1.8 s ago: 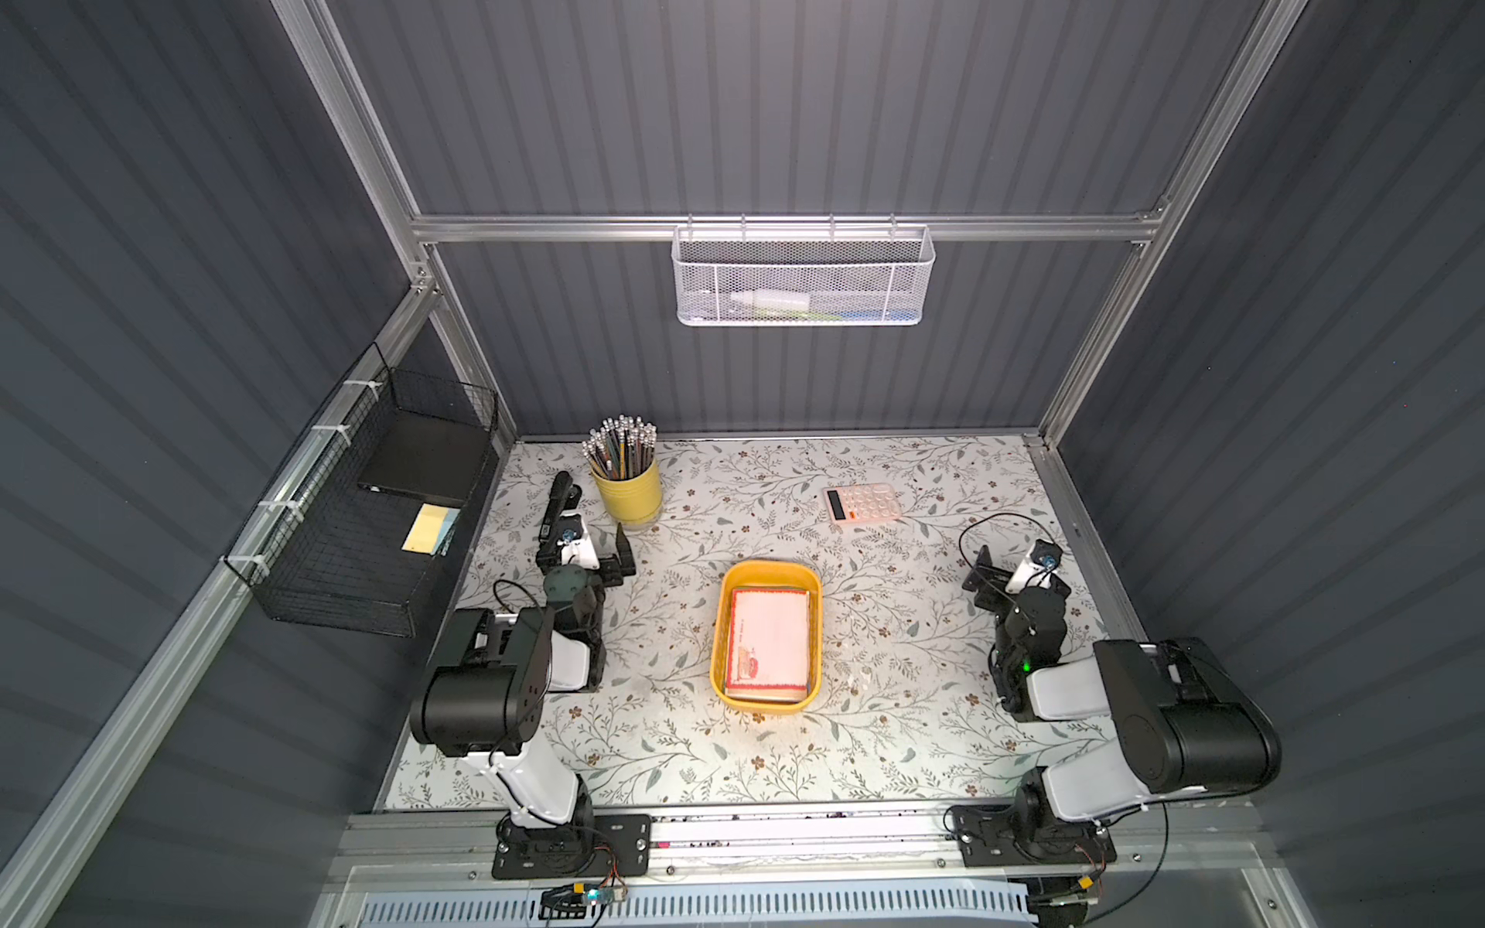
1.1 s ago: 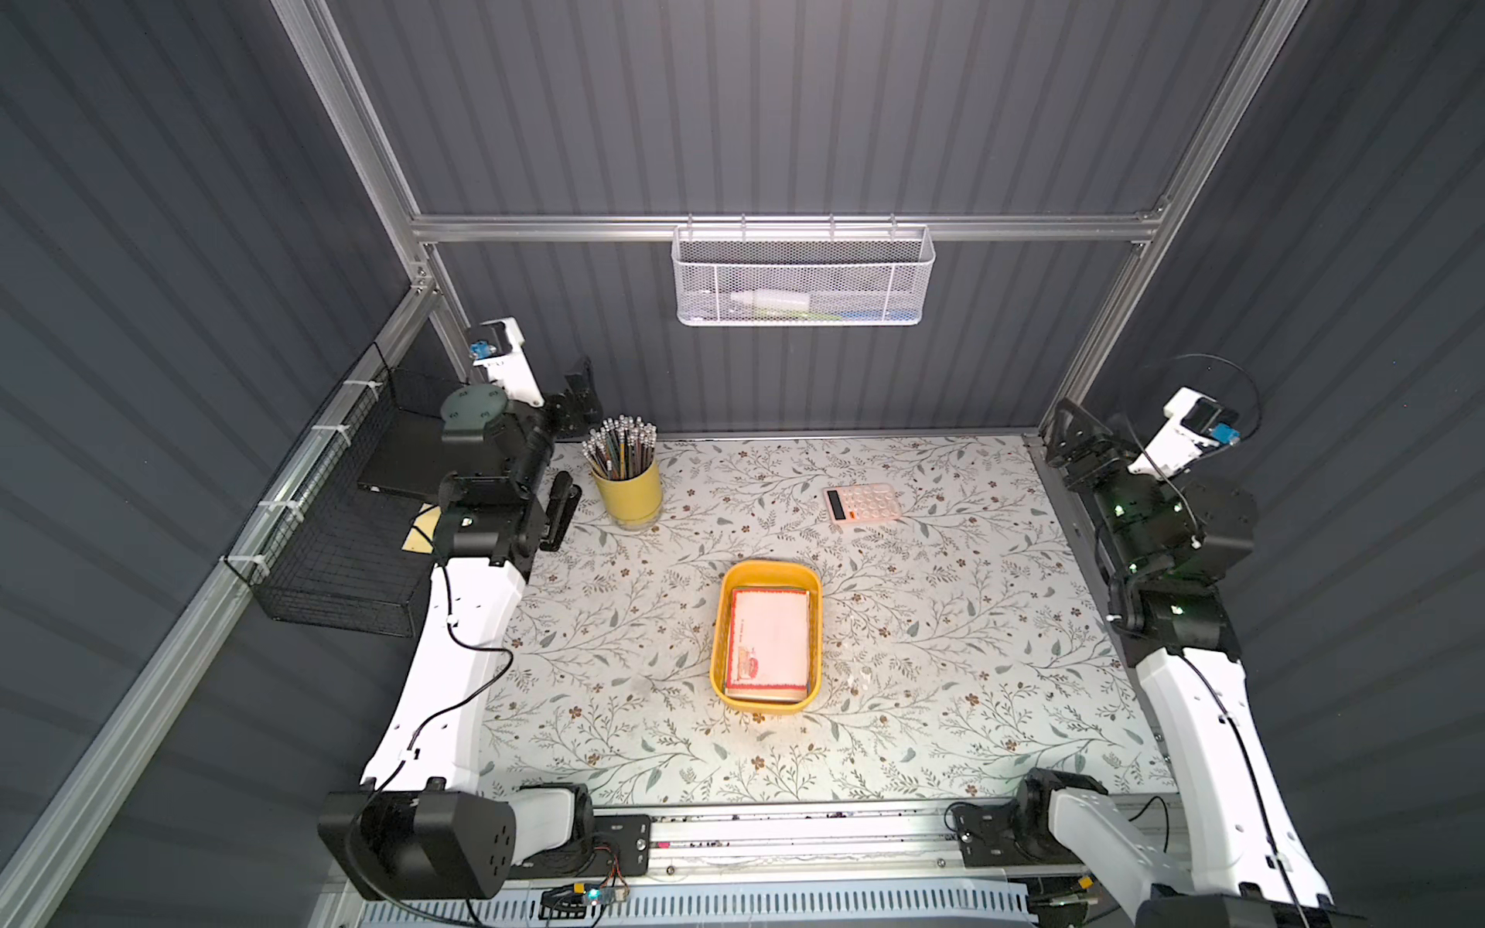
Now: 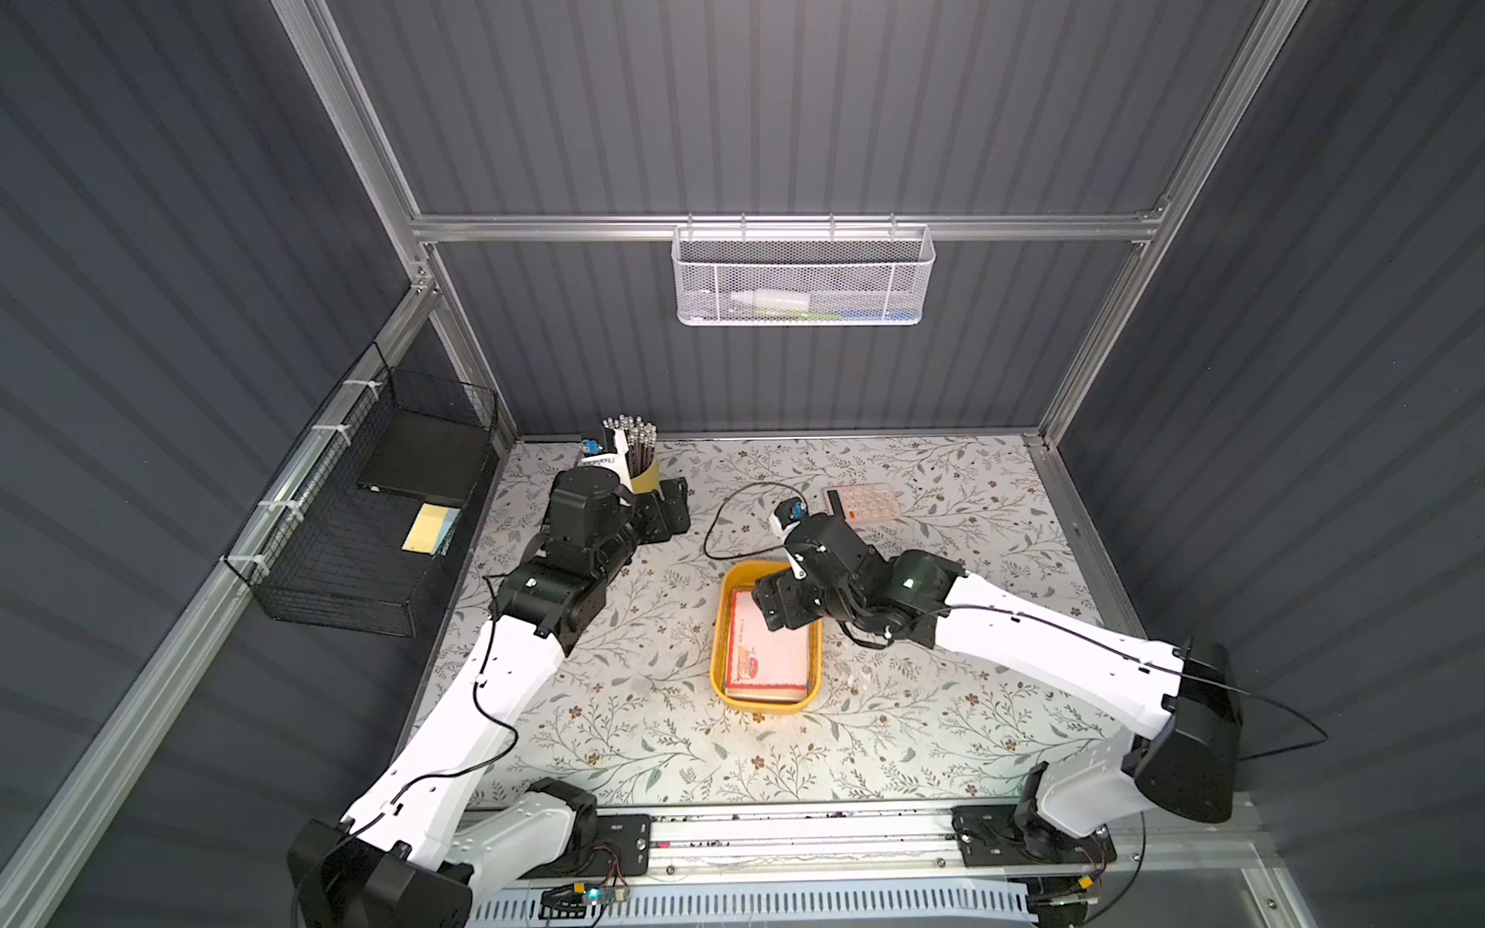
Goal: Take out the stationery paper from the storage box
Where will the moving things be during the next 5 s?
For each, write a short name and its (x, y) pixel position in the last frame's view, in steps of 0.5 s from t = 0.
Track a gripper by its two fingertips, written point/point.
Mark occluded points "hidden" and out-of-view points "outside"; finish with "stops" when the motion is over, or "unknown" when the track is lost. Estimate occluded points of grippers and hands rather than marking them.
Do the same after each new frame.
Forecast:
yellow storage box: (768, 636) (768, 636) (768, 636) (768, 636) (768, 636) (773, 636) (801, 632) (838, 615) stops
red-bordered pink paper: (768, 638) (768, 638) (768, 638) (768, 638) (768, 638) (773, 638) (800, 637) (836, 622) stops
right gripper: (768, 629)/(754, 587) (761, 643)/(752, 599) (766, 640)/(759, 599) (794, 622)/(788, 582) (812, 626)/(811, 593) (813, 641)/(818, 625) (835, 632)/(843, 619) (867, 619)/(875, 606) (839, 619)/(841, 598) (811, 619)/(807, 590) (812, 619)/(808, 591)

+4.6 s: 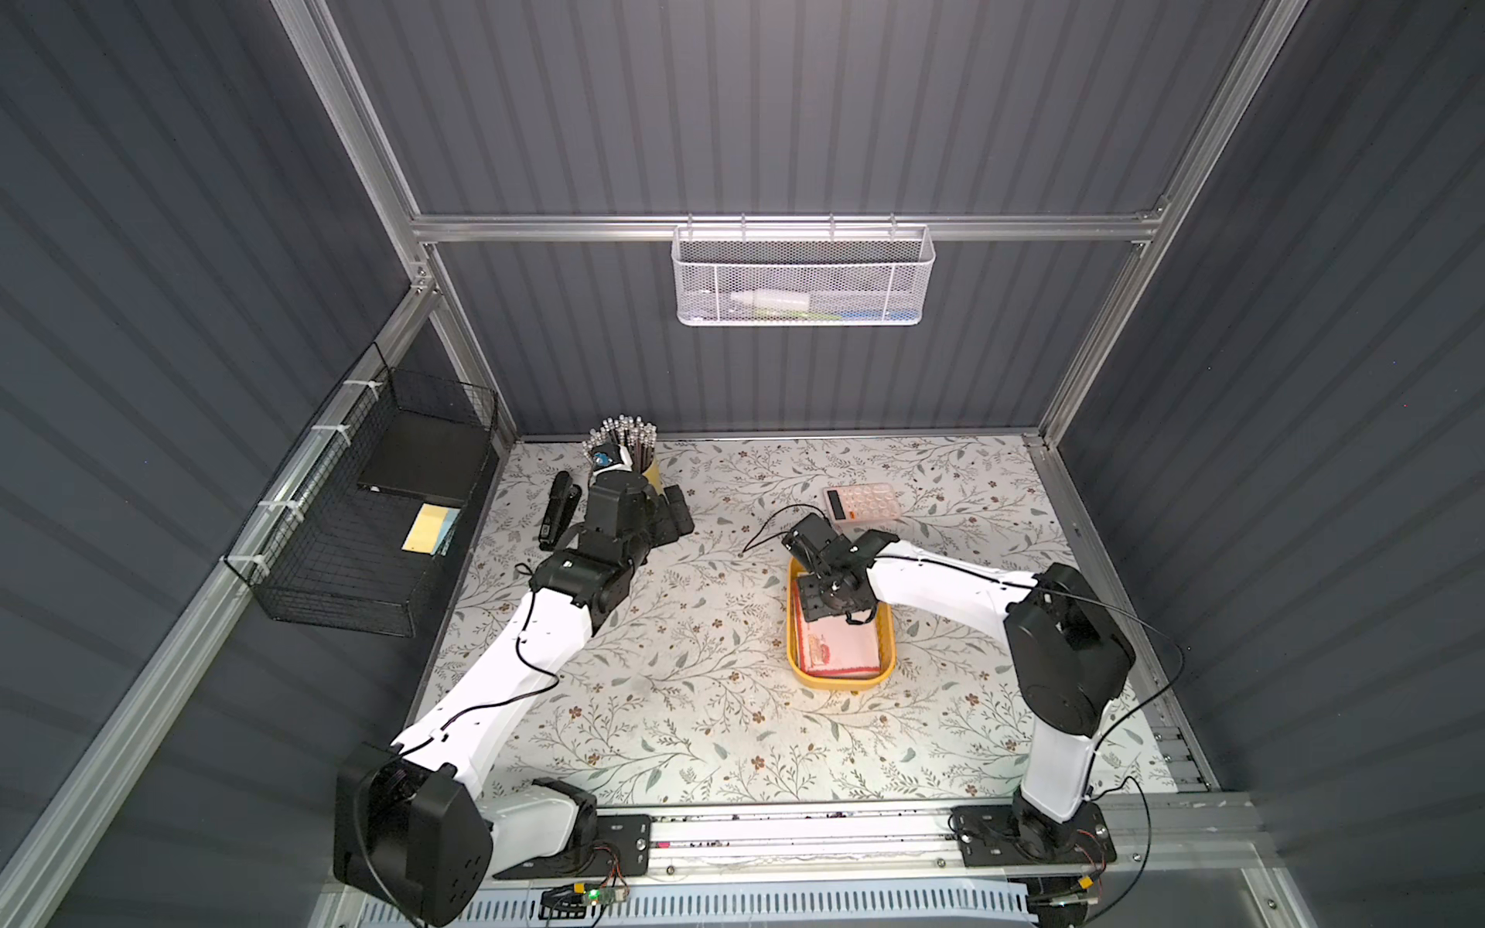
red-bordered pink paper: (840, 624) (838, 624) (836, 624) (835, 620) (835, 607) (835, 594) (835, 583) stops
left gripper: (677, 485)/(694, 529) (679, 487)/(695, 530) (681, 488)/(697, 531) (685, 490)/(700, 531) (694, 490)/(705, 531) (703, 490)/(710, 531) (745, 509)/(736, 543) (774, 545)/(761, 567) (803, 555)/(794, 573) (817, 561)/(812, 574) (817, 561)/(815, 568)
right gripper: (807, 619)/(803, 589) (812, 619)/(809, 591) (818, 619)/(815, 593) (822, 613)/(820, 590) (824, 596)/(822, 578) (826, 578)/(824, 566) (824, 569)/(821, 558) stops

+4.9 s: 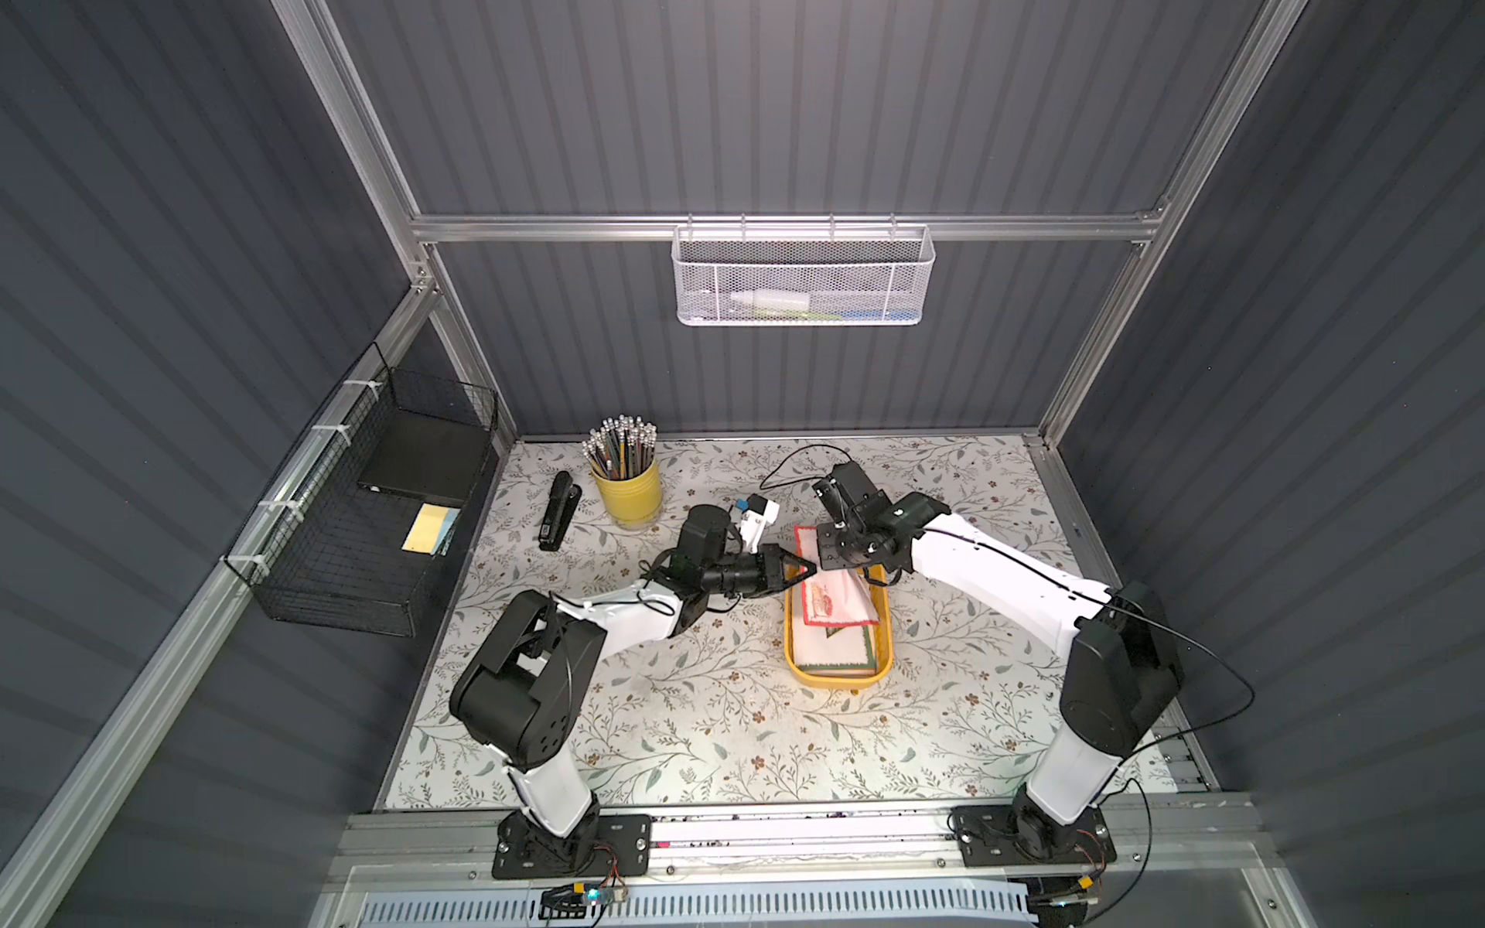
red-bordered pink paper: (835, 575) (819, 566) (750, 493) (722, 520) (715, 573) (706, 591) (712, 600) stops
left gripper: (817, 564)/(814, 571) (819, 552)/(819, 559) (737, 486)/(737, 493) (714, 511)/(714, 518) (706, 562)/(706, 569) (690, 575)/(690, 588) (674, 508)/(674, 537) (710, 525)/(710, 550) (749, 548)/(749, 568) (789, 572)/(789, 586) (794, 576)/(794, 585)
right gripper: (826, 566)/(824, 554) (828, 578)/(826, 548) (838, 571)/(833, 541) (838, 576)/(833, 546) (838, 580)/(833, 550) (835, 584)/(831, 554) (838, 587)/(833, 557) (843, 591)/(838, 561) (848, 594)/(843, 566) stops

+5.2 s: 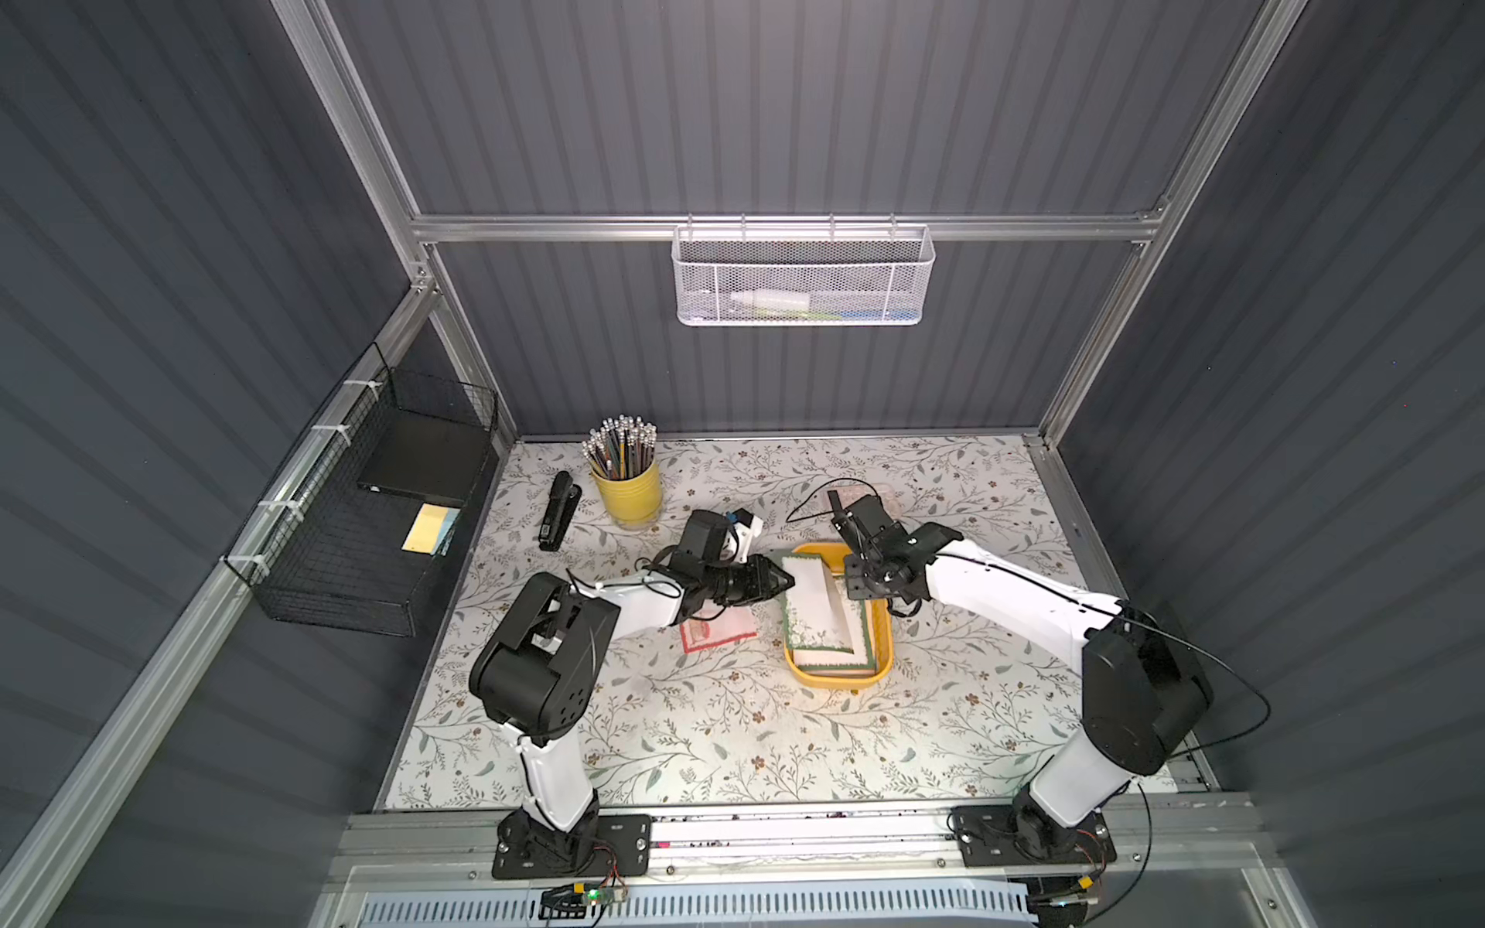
green floral-bordered paper: (814, 601) (816, 600) (811, 583) (794, 562) (766, 568) (754, 596) (743, 602) (731, 611) (724, 634) stops
left gripper: (796, 578)/(796, 585) (791, 574)/(791, 581) (795, 557)/(795, 564) (787, 536)/(787, 543) (754, 543)/(754, 550) (731, 571)/(731, 578) (714, 579)/(714, 586) (701, 589)/(701, 597) (689, 602)/(690, 619) (682, 544)/(684, 574) (683, 516)/(684, 548)
right gripper: (854, 599)/(849, 571) (854, 604)/(849, 576) (854, 606)/(849, 579) (856, 606)/(851, 577) (861, 601)/(856, 568) (863, 561)/(863, 524) (929, 528)/(924, 490) (893, 547)/(879, 521) (848, 568)/(838, 536) (830, 593)/(827, 554) (826, 606)/(821, 571)

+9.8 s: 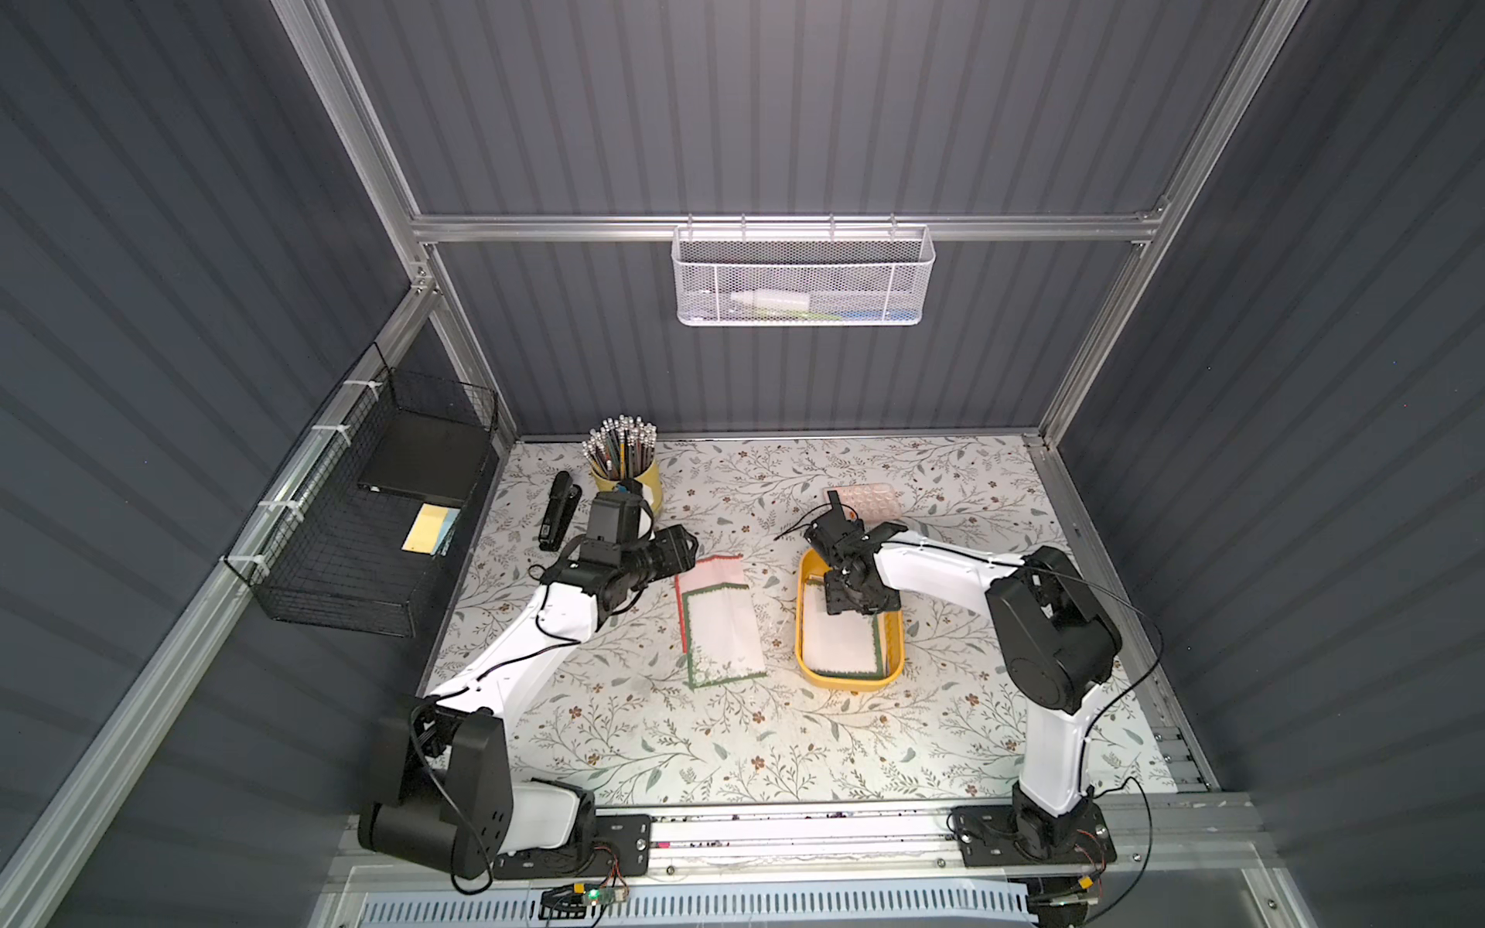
green-bordered white paper: (842, 629) (842, 629) (842, 629) (834, 623) (831, 620) (828, 615) (831, 610) (843, 613) (847, 589) stops
left gripper: (694, 536)/(694, 564) (694, 538)/(694, 566) (694, 538)/(694, 566) (694, 540)/(694, 568) (697, 544)/(696, 570) (698, 543)/(696, 571) (699, 543)/(697, 570) (707, 540)/(703, 564) (752, 535)/(743, 553) (817, 543)/(810, 557) (814, 541)/(812, 550)
right gripper: (831, 612)/(826, 582) (831, 612)/(828, 582) (833, 612)/(828, 585) (829, 611)/(826, 585) (825, 608)/(824, 585) (821, 606)/(821, 585) (824, 607)/(823, 589) (835, 607)/(833, 592) (844, 581)/(841, 567) stops

